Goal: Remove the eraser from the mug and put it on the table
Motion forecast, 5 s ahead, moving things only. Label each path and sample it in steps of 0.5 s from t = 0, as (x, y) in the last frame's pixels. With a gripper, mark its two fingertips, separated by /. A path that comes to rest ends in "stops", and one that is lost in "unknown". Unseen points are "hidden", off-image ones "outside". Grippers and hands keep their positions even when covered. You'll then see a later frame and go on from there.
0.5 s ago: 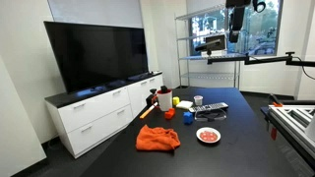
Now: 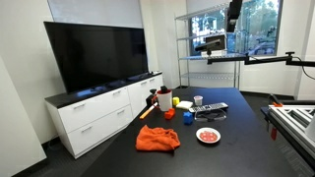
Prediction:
black eraser: (165, 97) (165, 97) (165, 97) (165, 97) (165, 97) (165, 97) (165, 97) (165, 97) (164, 97) (163, 94) (162, 87)
gripper: (229, 32)/(230, 33) (207, 49)/(201, 52) (193, 59)/(183, 61) (191, 65)/(180, 68) (182, 73)/(169, 76) (175, 78)/(162, 81) (171, 82)/(158, 85) (168, 87)/(155, 89) (164, 89)/(156, 91) (162, 89)/(157, 90) (161, 78)/(156, 79)

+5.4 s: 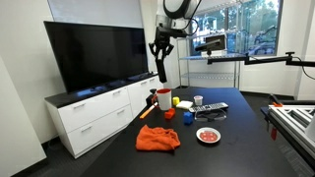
black eraser: (161, 71) (163, 79) (165, 94) (167, 103) (169, 109) (170, 113) stops
gripper: (161, 62)/(157, 62) (163, 68)/(158, 68) (166, 84)/(160, 84) (168, 92)/(162, 93) (169, 98)/(163, 99) (171, 98)/(162, 99) (173, 94)/(159, 96) (177, 84)/(163, 86) (196, 58)/(185, 61) (204, 58)/(198, 61) (207, 64)/(204, 67)

